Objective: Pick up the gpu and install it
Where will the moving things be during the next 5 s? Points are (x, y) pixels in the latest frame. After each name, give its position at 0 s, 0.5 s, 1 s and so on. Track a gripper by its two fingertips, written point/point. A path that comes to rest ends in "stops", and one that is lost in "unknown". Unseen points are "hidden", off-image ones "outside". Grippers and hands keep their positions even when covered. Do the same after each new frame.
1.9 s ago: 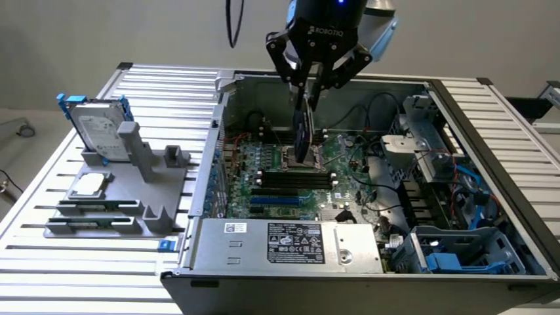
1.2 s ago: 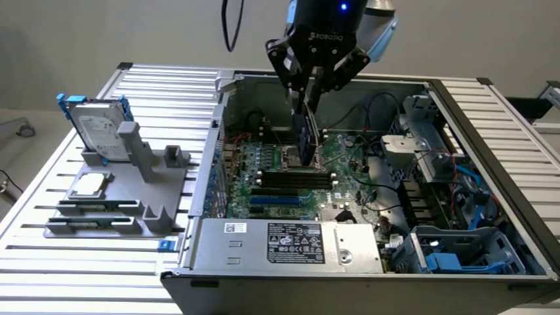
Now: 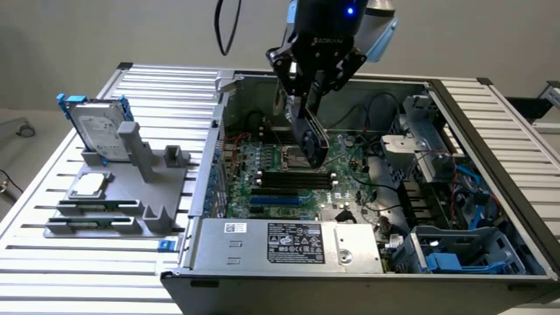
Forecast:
gripper: (308, 112)/(298, 113) (308, 113)/(299, 115) (308, 116)/(299, 118) (308, 119)/(300, 122) (308, 121)/(301, 124) (308, 121)/(301, 126) (308, 122)/(302, 127) (308, 123)/(303, 128) (309, 124)/(305, 130) (310, 125)/(307, 131) (312, 126)/(310, 133)

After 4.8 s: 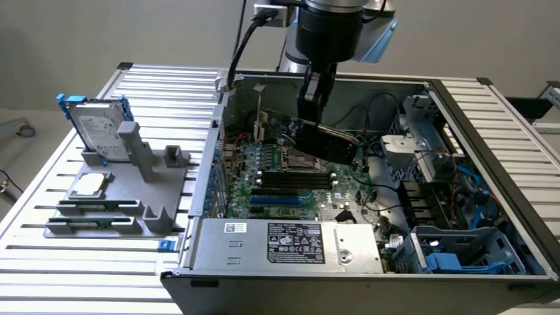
black graphics card: (307, 137) (307, 139) (308, 140) (308, 141) (307, 144) (305, 148) (297, 153) (290, 157) (287, 161) (284, 166) (282, 169)
gripper: (311, 126)/(309, 132) (312, 127)/(311, 133) (312, 127)/(311, 134) (311, 130)/(312, 137) (311, 133)/(312, 139) (307, 138)/(309, 144) (299, 142)/(300, 149) (290, 146)/(291, 153) (288, 151)/(288, 159) (286, 154)/(287, 162) (285, 157)/(285, 164)

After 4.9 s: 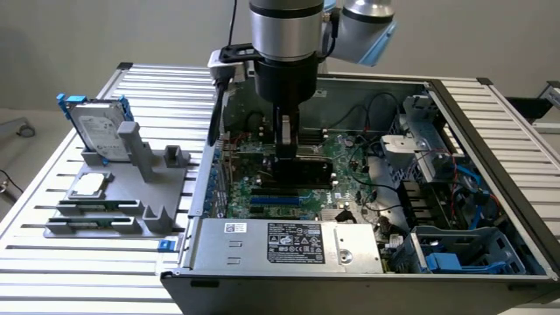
black graphics card: (282, 169) (281, 171) (280, 173) (280, 175) (279, 177) (278, 179) (277, 180) (276, 182) stops
gripper: (285, 157)/(285, 164) (284, 159)/(285, 167) (284, 162)/(284, 169) (284, 163)/(284, 171) (283, 166)/(283, 173) (282, 168)/(282, 175) (281, 169)/(281, 177) (280, 172)/(280, 179) stops

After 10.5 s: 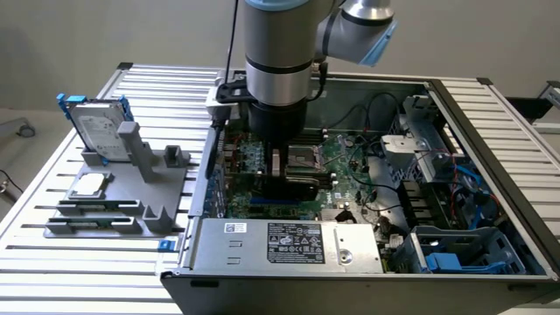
gripper: (275, 177)/(275, 185) (274, 178)/(274, 186) (274, 179)/(274, 186) (274, 179)/(274, 186) (274, 179)/(274, 187) (274, 179)/(274, 187) (274, 178)/(274, 188) (274, 171)/(274, 188) (274, 167)/(274, 184) (274, 166)/(274, 181) (274, 171)/(274, 176)

